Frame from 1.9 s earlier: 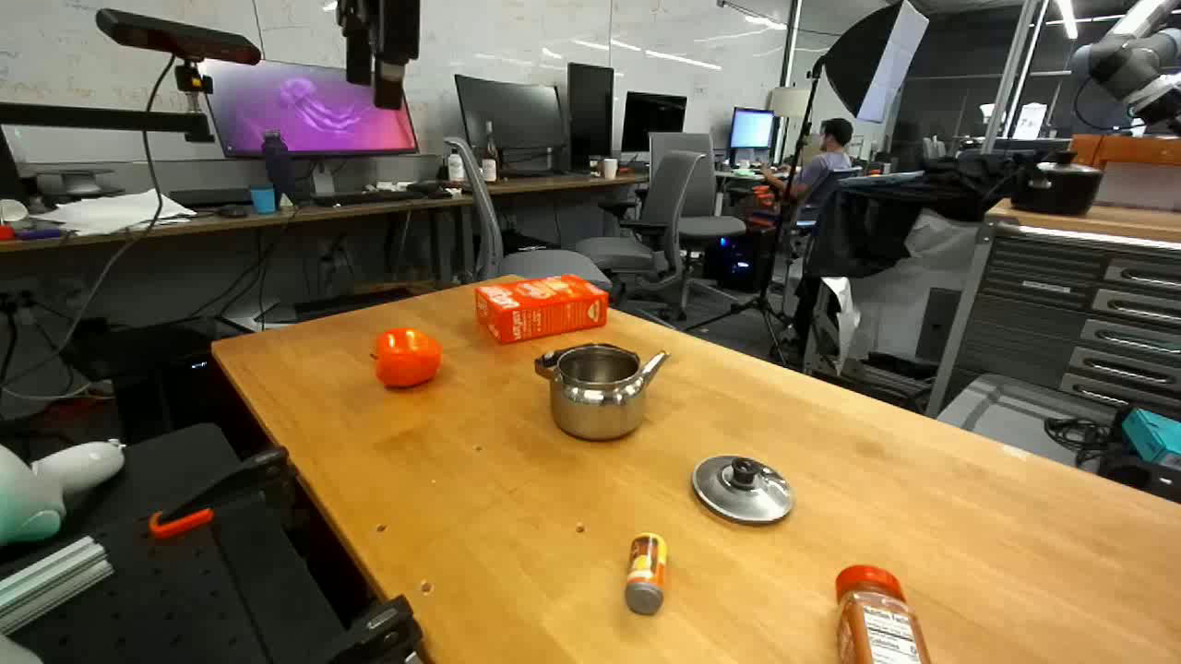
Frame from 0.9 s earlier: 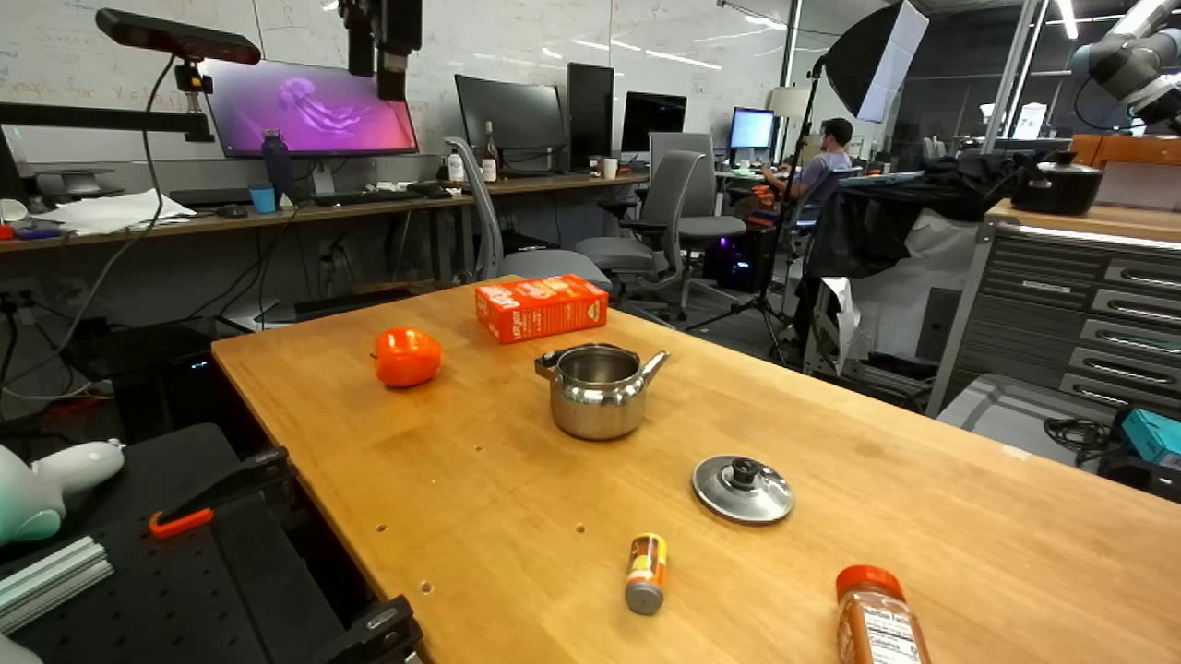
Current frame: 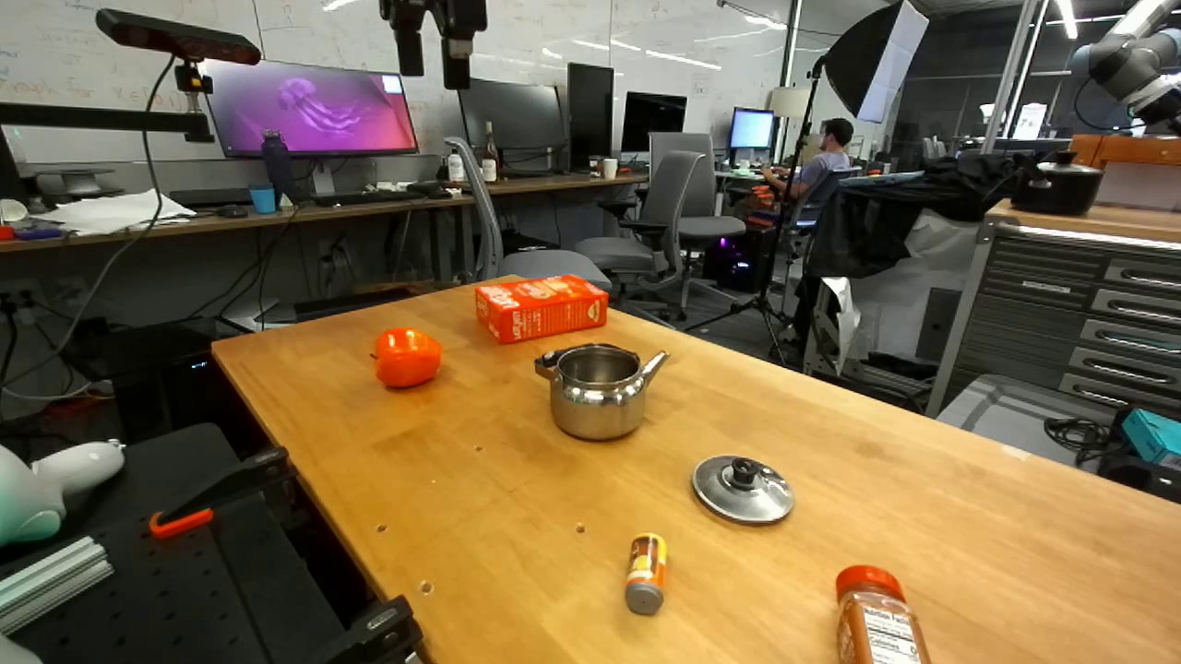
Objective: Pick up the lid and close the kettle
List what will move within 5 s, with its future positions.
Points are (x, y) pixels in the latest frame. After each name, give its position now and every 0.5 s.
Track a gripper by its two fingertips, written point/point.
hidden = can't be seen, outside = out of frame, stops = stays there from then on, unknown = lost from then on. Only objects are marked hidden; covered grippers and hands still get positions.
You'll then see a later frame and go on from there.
gripper: (459, 87)/(416, 76) (517, 59)/(464, 51) outside outside (690, 11)/outside (689, 13)/(629, 1) (689, 13)/(629, 1) (696, 50)/(637, 37) (742, 95)/(678, 83) (743, 171)/(682, 151) (740, 263)/(685, 233)

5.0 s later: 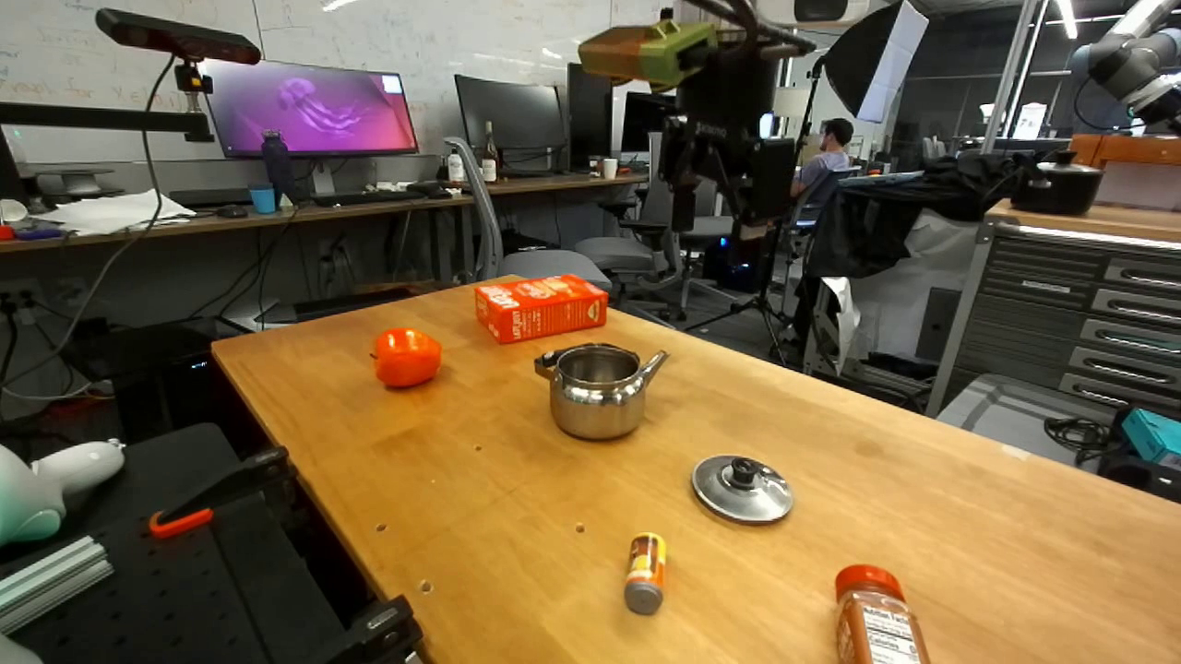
gripper: (740, 263)/(685, 233) (754, 324)/(701, 287) (770, 365)/(717, 321) (776, 400)/(724, 351) (770, 430)/(721, 377) (769, 455)/(721, 401) (771, 470)/(723, 414) (772, 480)/(724, 425) (771, 489)/(723, 432) (771, 494)/(723, 437) (770, 502)/(722, 444)

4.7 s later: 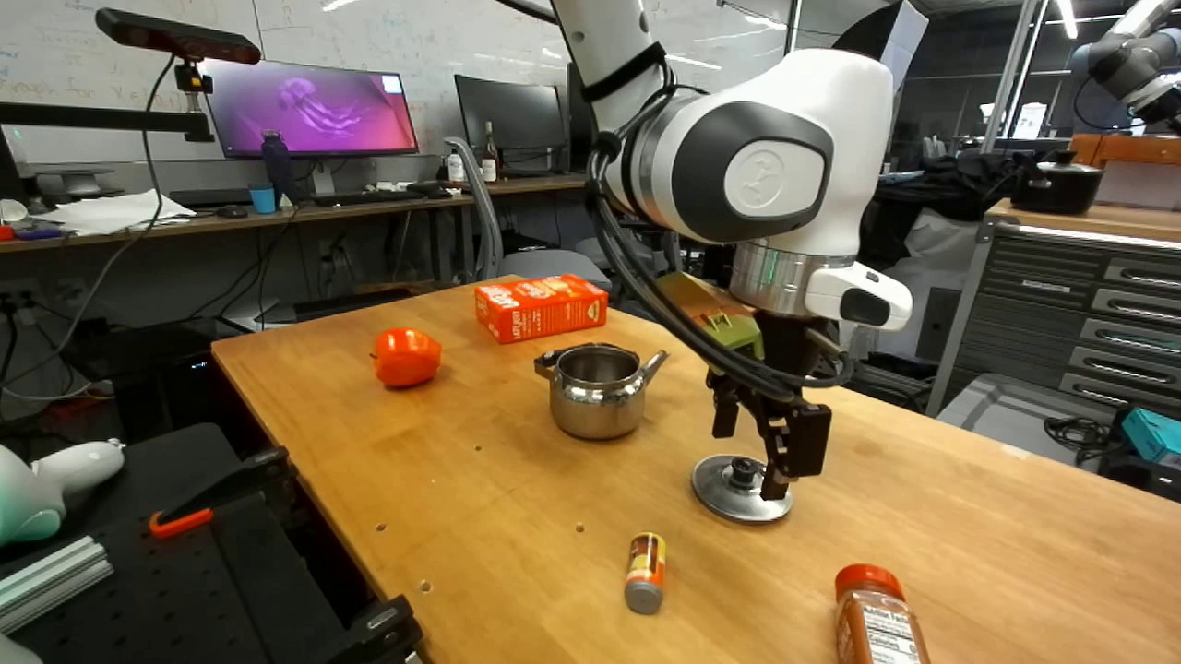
steel lid with black knob: (742, 489) (743, 490) (743, 492) (745, 472) (746, 438) (737, 405) (685, 376) (632, 347) (607, 344) (588, 348) (591, 346)
gripper: (770, 498)/(722, 441) (772, 504)/(724, 447) (764, 502)/(732, 463) (756, 491)/(743, 474) (758, 473)/(743, 456) (755, 392)/(740, 379) (711, 333)/(696, 322) (641, 333)/(627, 323) (604, 337)/(592, 328) (594, 343)/(582, 333) (596, 344)/(584, 333)

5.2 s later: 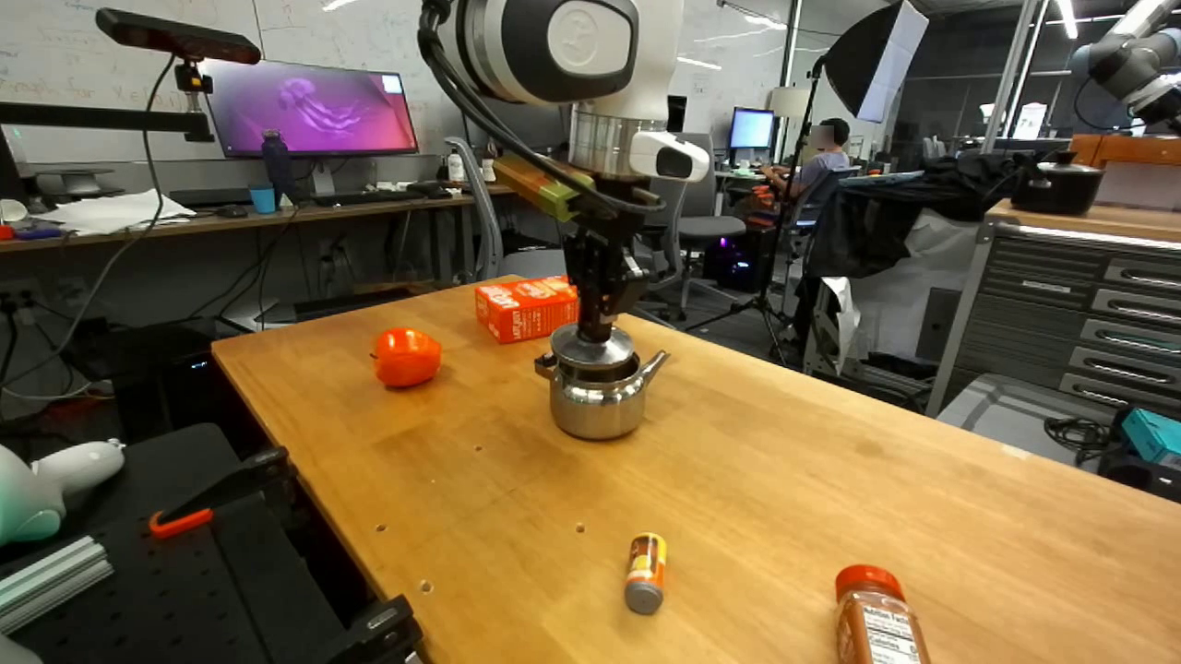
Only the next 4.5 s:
steel lid with black knob: (592, 345) (596, 343) (601, 351) (605, 359) (610, 366) stops
gripper: (600, 340)/(587, 329) (604, 337)/(592, 327) (603, 353)/(591, 342) (607, 358)/(595, 347) (622, 364)/(609, 355) (636, 369)/(608, 352) (645, 321)/(603, 294) (651, 245)/(601, 223) (676, 166)/(610, 148) (673, 158)/(605, 141)

